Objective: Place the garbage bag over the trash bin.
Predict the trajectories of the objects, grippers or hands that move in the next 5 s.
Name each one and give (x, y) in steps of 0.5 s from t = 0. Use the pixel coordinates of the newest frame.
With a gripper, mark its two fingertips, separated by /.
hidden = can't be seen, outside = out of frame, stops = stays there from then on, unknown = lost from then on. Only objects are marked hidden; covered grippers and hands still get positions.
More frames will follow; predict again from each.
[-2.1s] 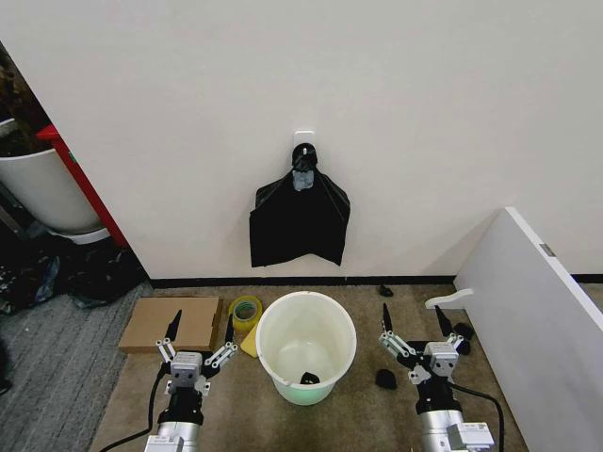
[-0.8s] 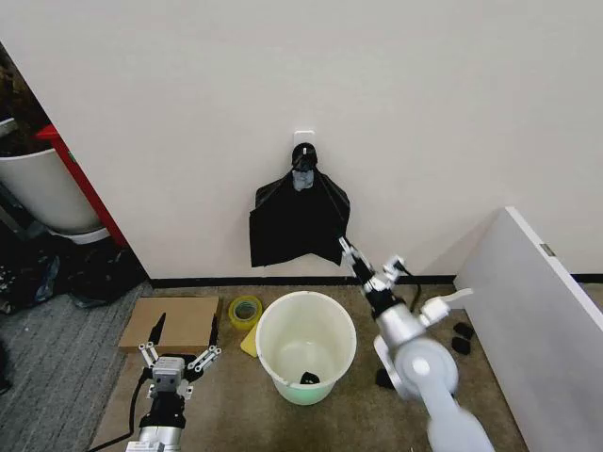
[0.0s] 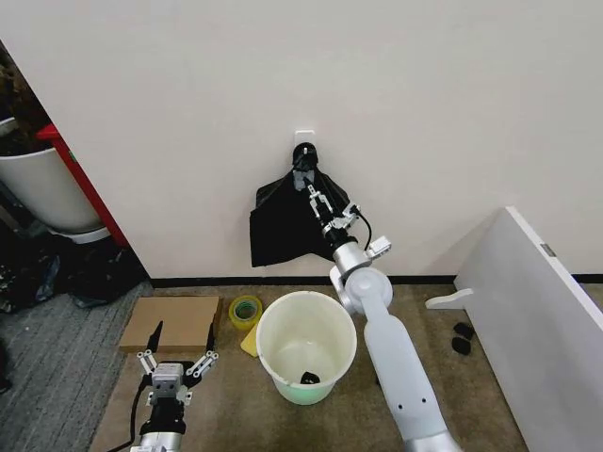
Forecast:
black garbage bag: (300, 213) (300, 212) (300, 212) (300, 211) (300, 212) (301, 221) (305, 235) (307, 245) (307, 249) (305, 244) (304, 239)
robot's left gripper: (163, 325)/(210, 326) (165, 327)/(211, 328) (165, 326)/(211, 326) (166, 325)/(212, 326) (180, 321)/(224, 322) (183, 318)/(226, 320) (184, 316)/(227, 319) (183, 317)/(226, 320) (184, 316)/(227, 319) (212, 284)/(254, 298) (269, 252)/(302, 280)
robot's right gripper: (316, 197)/(307, 179) (311, 189)/(304, 178) (308, 183)/(307, 181) (305, 189)/(305, 189) (303, 244)/(303, 244) (304, 288)/(304, 288) (302, 328)/(302, 328) (303, 360)/(303, 360) (309, 369)/(309, 369) (312, 340)/(312, 340) (309, 336)/(309, 337)

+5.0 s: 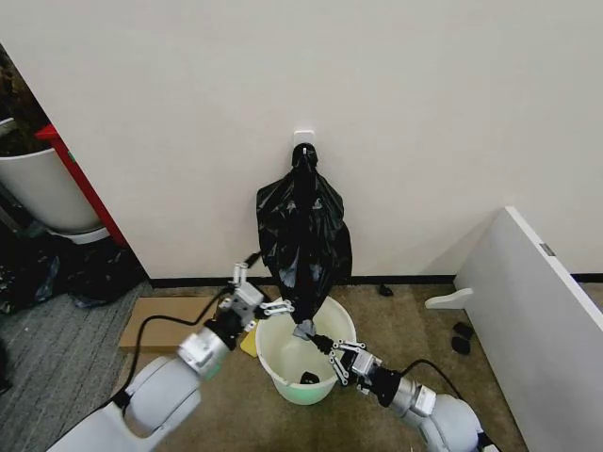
black garbage bag: (304, 239) (305, 238) (304, 236) (304, 236) (299, 235) (293, 234) stops
robot's left gripper: (267, 252)/(301, 280) (283, 234)/(305, 253) (286, 240)/(303, 255) (288, 242)/(289, 243) (276, 241)/(276, 241) (269, 241)/(269, 241) (266, 238)/(267, 238) (263, 240)/(264, 240) (267, 241)/(267, 241) (270, 242)/(271, 242) (272, 244)/(272, 244)
robot's right gripper: (309, 337)/(309, 337) (310, 334)/(310, 334) (308, 331)/(308, 331) (309, 330)/(309, 330) (315, 316)/(310, 322) (366, 269)/(340, 285) (353, 233)/(321, 261) (312, 241)/(287, 273) (309, 239)/(290, 266) (332, 242)/(320, 258) (334, 248)/(334, 248)

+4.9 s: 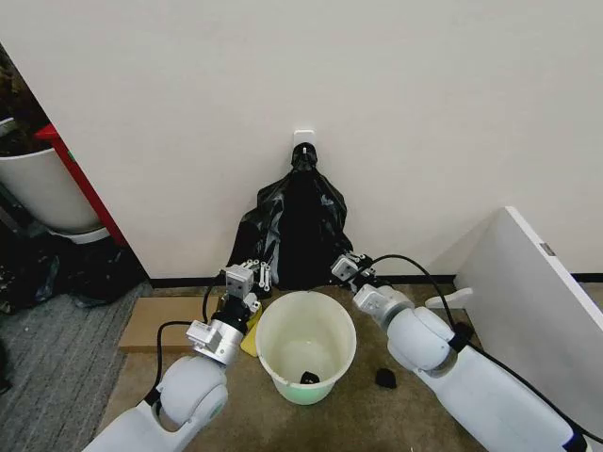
black garbage bag: (293, 234) (301, 233) (307, 251) (307, 275) (308, 302) (309, 322) (310, 337) (310, 350) (307, 358) (304, 363) (302, 355)
robot's left gripper: (272, 244)/(272, 244) (264, 238)/(264, 239) (276, 259)/(276, 259) (280, 270)/(280, 270) (274, 288)/(274, 288) (263, 309)/(263, 309) (263, 331)/(263, 331) (254, 353)/(255, 353) (245, 371)/(245, 371) (241, 369)/(242, 369) (238, 354)/(238, 354)
robot's right gripper: (334, 249)/(333, 250) (336, 237)/(336, 237) (344, 252)/(344, 252) (348, 264)/(348, 264) (343, 300)/(343, 300) (348, 326)/(348, 326) (364, 351)/(364, 351) (365, 370)/(364, 370) (361, 369)/(361, 369) (357, 374)/(357, 374) (358, 367)/(358, 367)

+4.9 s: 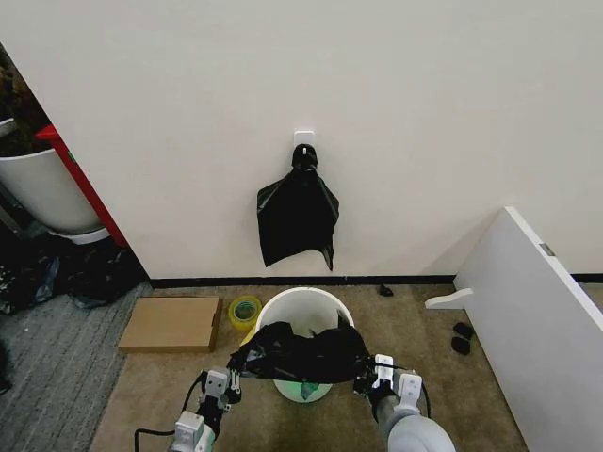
black garbage bag: (302, 355) (301, 356) (300, 363) (299, 363) (299, 363) (299, 363) (299, 363) (299, 363) (290, 362) (297, 350) (302, 333)
pale green trash bin: (305, 344) (305, 344) (305, 346) (305, 346) (305, 346) (305, 346) (305, 346) (304, 346) (298, 343) (310, 334) (320, 325)
robot's left gripper: (239, 356)/(239, 356) (235, 354)/(235, 354) (232, 361)/(248, 367) (201, 352)/(239, 361) (181, 330)/(223, 332) (173, 342)/(217, 345) (173, 361)/(218, 363) (177, 356)/(222, 359) (180, 357)/(224, 359) (184, 356)/(228, 358) (191, 348)/(234, 351)
robot's right gripper: (359, 365)/(359, 365) (357, 372)/(357, 372) (366, 388)/(352, 388) (385, 369)/(347, 375) (373, 324)/(337, 341) (348, 287)/(324, 304) (323, 288)/(304, 306) (317, 295)/(308, 305) (313, 301)/(313, 301) (331, 295)/(330, 295) (355, 299)/(354, 299)

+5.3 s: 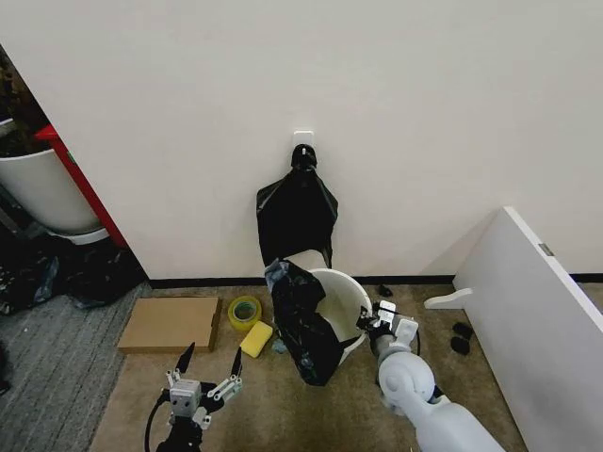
robot's left gripper: (195, 347)/(238, 351) (197, 351)/(240, 355) (201, 351)/(243, 355) (198, 354)/(240, 357) (194, 357)/(237, 360) (197, 353)/(239, 356) (197, 350)/(239, 352) (217, 341)/(257, 348) (222, 300)/(258, 304) (245, 305)/(278, 311) (264, 296)/(294, 297)
robot's right gripper: (360, 309)/(360, 309) (361, 314)/(356, 313) (380, 301)/(356, 297) (339, 285)/(302, 301) (299, 295)/(268, 319) (299, 297)/(282, 311) (296, 307)/(295, 307) (310, 288)/(310, 288) (318, 288)/(318, 288) stops

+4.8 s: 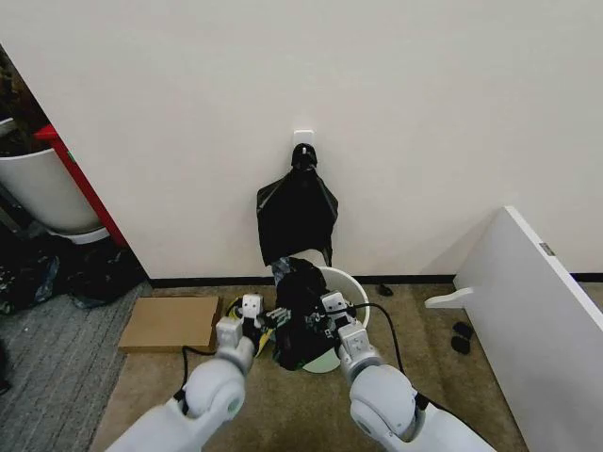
black garbage bag: (302, 314) (302, 314) (302, 313) (302, 311) (301, 310) (304, 301) (311, 308) (309, 310) (307, 316) (304, 323) (302, 328)
pale green trash bin: (322, 318) (322, 318) (322, 317) (323, 315) (323, 314) (307, 302) (301, 300) (304, 306) (304, 313) (304, 320) (304, 326)
robot's left gripper: (258, 296)/(289, 299) (268, 303)/(297, 303) (274, 309)/(297, 309) (281, 308)/(287, 308) (283, 303)/(284, 303) (264, 299)/(265, 299) (255, 296)/(255, 296) stops
robot's right gripper: (320, 289)/(320, 289) (321, 287)/(321, 287) (321, 286)/(321, 286) (321, 287)/(320, 287) (324, 288)/(324, 288) (358, 284)/(358, 284) (381, 302)/(381, 302) (358, 295)/(336, 307) (338, 280)/(314, 307) (308, 281)/(298, 302) (305, 290)/(303, 293)

